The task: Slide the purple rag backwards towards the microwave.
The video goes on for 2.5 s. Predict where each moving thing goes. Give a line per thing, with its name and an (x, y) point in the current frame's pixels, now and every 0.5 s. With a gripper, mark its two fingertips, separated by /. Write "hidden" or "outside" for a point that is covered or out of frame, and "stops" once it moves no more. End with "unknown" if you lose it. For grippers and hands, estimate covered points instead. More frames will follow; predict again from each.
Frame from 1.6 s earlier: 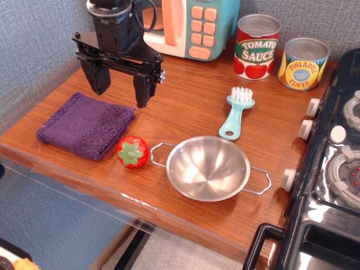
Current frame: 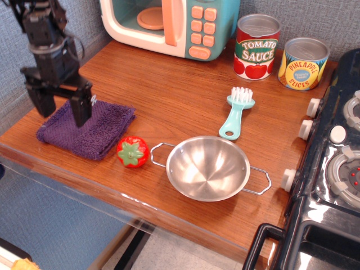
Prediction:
purple rag: (87, 125) (88, 126) (100, 106) (126, 80) (148, 81) (151, 84)
black robot gripper: (46, 116)/(80, 126) (52, 128)/(85, 138) (68, 108)/(100, 117) (97, 82)/(128, 90) (120, 64)/(151, 72) (118, 36)/(151, 43)

